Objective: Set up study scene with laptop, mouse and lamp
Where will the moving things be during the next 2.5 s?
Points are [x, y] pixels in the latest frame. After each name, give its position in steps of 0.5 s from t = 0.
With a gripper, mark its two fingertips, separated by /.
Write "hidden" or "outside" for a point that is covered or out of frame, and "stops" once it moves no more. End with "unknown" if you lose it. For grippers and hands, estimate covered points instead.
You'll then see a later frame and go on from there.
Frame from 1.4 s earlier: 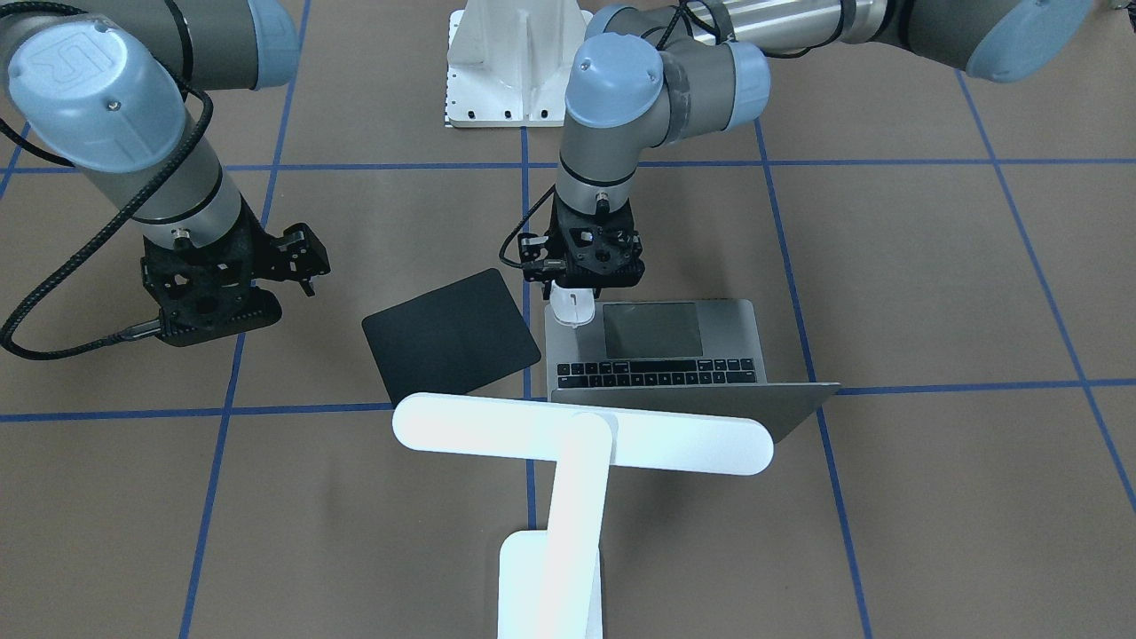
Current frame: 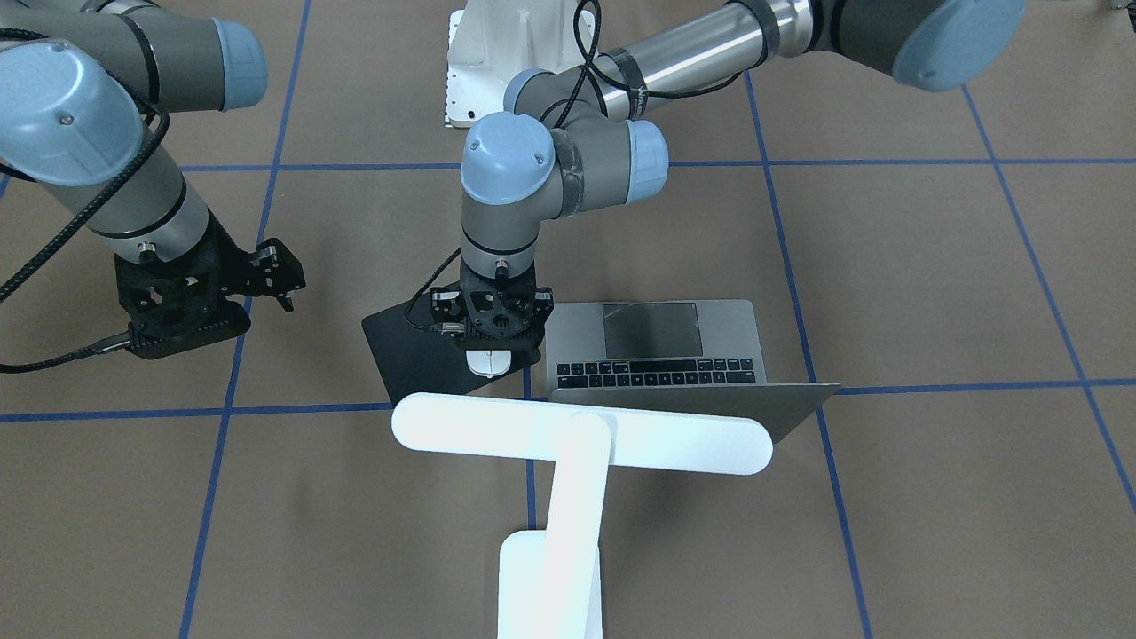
robot's left gripper: [512, 341]/[466, 341] [522, 333]/[460, 332] [675, 274]/[610, 263] [922, 273]/[849, 256] outside outside
robot's right gripper: [285, 305]/[202, 328] [232, 318]/[139, 340] [17, 339]/outside outside outside outside

